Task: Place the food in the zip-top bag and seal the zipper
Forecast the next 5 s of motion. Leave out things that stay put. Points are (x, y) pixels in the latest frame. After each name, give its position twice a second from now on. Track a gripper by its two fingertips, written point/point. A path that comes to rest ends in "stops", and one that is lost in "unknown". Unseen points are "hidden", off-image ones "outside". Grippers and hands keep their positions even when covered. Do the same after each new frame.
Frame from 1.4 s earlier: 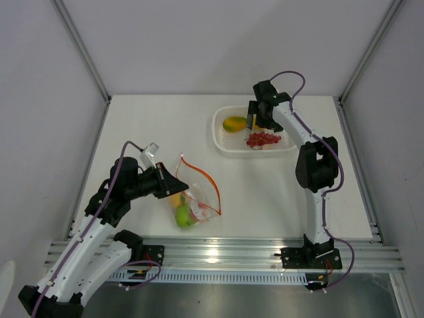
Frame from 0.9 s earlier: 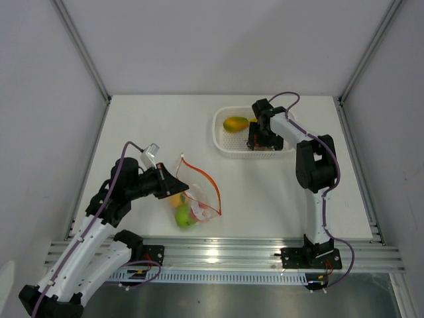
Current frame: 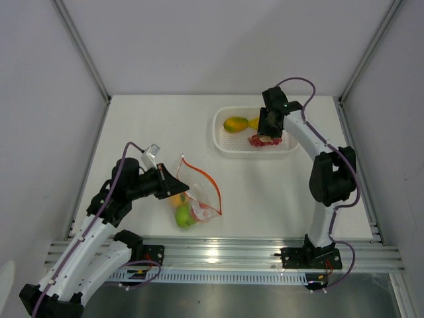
bunch of red grapes: (264, 140) (255, 138) (246, 135) (250, 133) (250, 136) (244, 139) stops
small beige food piece: (266, 138) (258, 131) (250, 124) (251, 120) (252, 129) (250, 141) (249, 146) (251, 147) (253, 147) (255, 146) (257, 136)
robot's right gripper: (261, 136)/(270, 137) (233, 141)/(243, 139) (240, 130)/(250, 129) (253, 108)/(263, 108) (248, 130)/(257, 130) (242, 139)/(254, 140) (246, 144)/(253, 145) (246, 148)/(257, 150) (248, 150)/(260, 152) (253, 151)/(257, 151) (255, 140)/(259, 140)

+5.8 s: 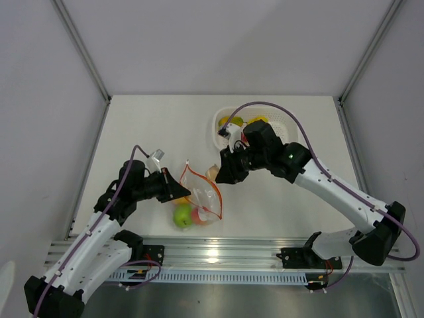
bunch of red grapes: (246, 138) (246, 138) (246, 138) (246, 138) (246, 138) (246, 138) (246, 138) (246, 138) (245, 140) (249, 136) (251, 122)
small beige food piece: (213, 173) (198, 192) hidden hidden hidden hidden hidden hidden hidden hidden hidden
yellow-orange peach: (181, 199) (176, 199) (172, 199) (172, 200) (175, 201) stops
robot's right gripper: (216, 181)/(218, 179) (203, 198)/(205, 195) (191, 201)/(201, 191) (194, 193)/(211, 179) (214, 153)/(236, 144) (236, 118)/(258, 118) (232, 127)/(252, 130) (230, 134)/(247, 138) (233, 143)/(247, 145) (242, 143)/(247, 144) (247, 130)/(252, 130)

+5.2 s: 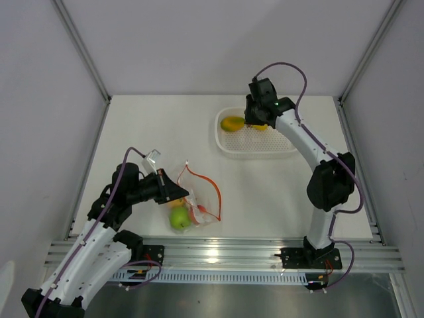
bunch of red grapes: (251, 118) (225, 136) (209, 173) (203, 188) (195, 192) (187, 202) stops
yellow-orange peach: (176, 201) (176, 201) (176, 201) (175, 201) (169, 201) (166, 205) stops
robot's right gripper: (246, 121)/(251, 122) (215, 145)/(219, 143) (214, 188)/(216, 185) (204, 197)/(206, 194) (194, 195)/(197, 192) (181, 193)/(196, 183) (187, 184)/(203, 171) (207, 142)/(227, 136) (236, 110)/(255, 118) (254, 108)/(269, 121) (255, 115)/(270, 127)

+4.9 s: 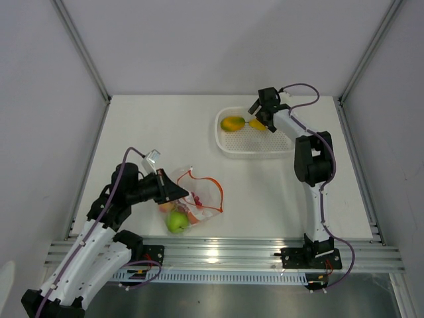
yellow pear: (260, 123) (260, 123) (262, 124) (254, 129) (234, 146) (220, 176) (207, 191) (202, 199) stops
robot's right gripper: (255, 114)/(270, 126) (258, 117)/(270, 127) (260, 118)/(269, 125) (260, 114)/(271, 121) (237, 138)/(250, 137) (218, 173)/(230, 166) (203, 184)/(214, 177) (190, 189)/(208, 177) (222, 136)/(243, 135) (235, 111)/(252, 121) (231, 115)/(241, 132)

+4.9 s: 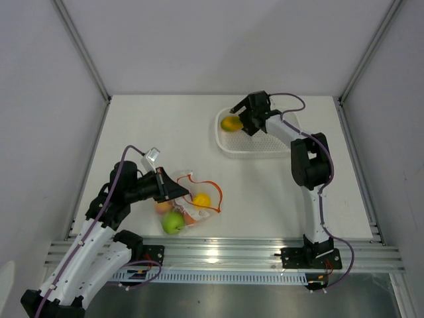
clear zip-top bag with orange zipper: (188, 202) (188, 202) (188, 203) (188, 203) (188, 204) (188, 205) (186, 206) (184, 207) (184, 209) (183, 210) (182, 212)
yellow pear: (201, 201) (201, 201) (201, 202) (201, 202) (201, 203) (200, 204) (198, 207) (196, 209) (195, 210) stops
yellow-green mango: (233, 124) (233, 124) (233, 124) (233, 122) (235, 121) (227, 132) (215, 168) (203, 194) (195, 202) (195, 207) (203, 213)
green apple: (173, 223) (173, 223) (172, 223) (172, 223) (171, 223) (170, 223) (169, 224) (168, 226) (167, 226) stops
red-orange round fruit: (190, 216) (190, 216) (190, 217) (190, 217) (189, 217) (189, 219) (188, 220) (187, 222) (186, 223) stops
robot's left gripper: (188, 191)/(188, 191) (188, 191)/(188, 191) (188, 192)/(188, 192) (188, 192)/(188, 192) (188, 193)/(188, 193) (187, 194)/(187, 194) (185, 196)/(185, 196) (183, 198)/(183, 198) stops
robot's right gripper: (231, 113)/(243, 128) (228, 114)/(236, 131) (230, 117)/(235, 130) (230, 118)/(235, 130) (235, 112)/(242, 123) (224, 123)/(236, 127) (210, 185)/(220, 176) (198, 199)/(208, 188) (193, 213)/(200, 200) (185, 216)/(192, 199) (195, 208)/(208, 189)

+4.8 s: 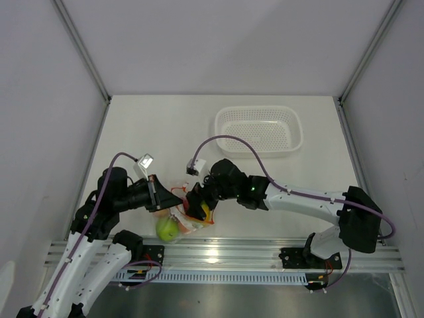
clear zip-top bag with orange zipper: (182, 211) (183, 212) (184, 212) (184, 214) (184, 215) (184, 215) (184, 215) (188, 212) (191, 208) stops
bunch of red grapes: (182, 208) (184, 209) (185, 209) (185, 210) (185, 211) (185, 211) (184, 211) (186, 207) (188, 203) stops
yellow pear: hidden (196, 212) (197, 213) (196, 215) (196, 217) (196, 218) (195, 218) (195, 214) (192, 211) (182, 211) (181, 210)
yellow-green mango: (201, 211) (207, 213) (208, 213) (207, 217) (207, 221) (206, 222) (206, 222) (205, 221) (203, 220) (197, 221) (196, 223)
green apple: (167, 229) (167, 230) (167, 230) (166, 230) (164, 229) (164, 229) (164, 229) (170, 230) (176, 229) (176, 228) (182, 227)
yellow-orange peach: (162, 209) (162, 209) (163, 209) (164, 209) (164, 209) (165, 209) (165, 209) (170, 209) (174, 207) (173, 199) (180, 193)
red-orange round fruit: (185, 225) (185, 226) (185, 227) (184, 228) (183, 229) (183, 229) (182, 229) hidden hidden hidden (197, 214)
robot's right gripper: (186, 214)/(197, 195) (209, 189)/(227, 176) (225, 190)/(235, 186) (215, 202)/(222, 197) (213, 207)/(220, 201) (211, 209)/(218, 203) (202, 207)/(208, 199) (206, 203)/(206, 203) (206, 196)/(206, 196) (203, 207)/(203, 207) (203, 192)/(203, 192)

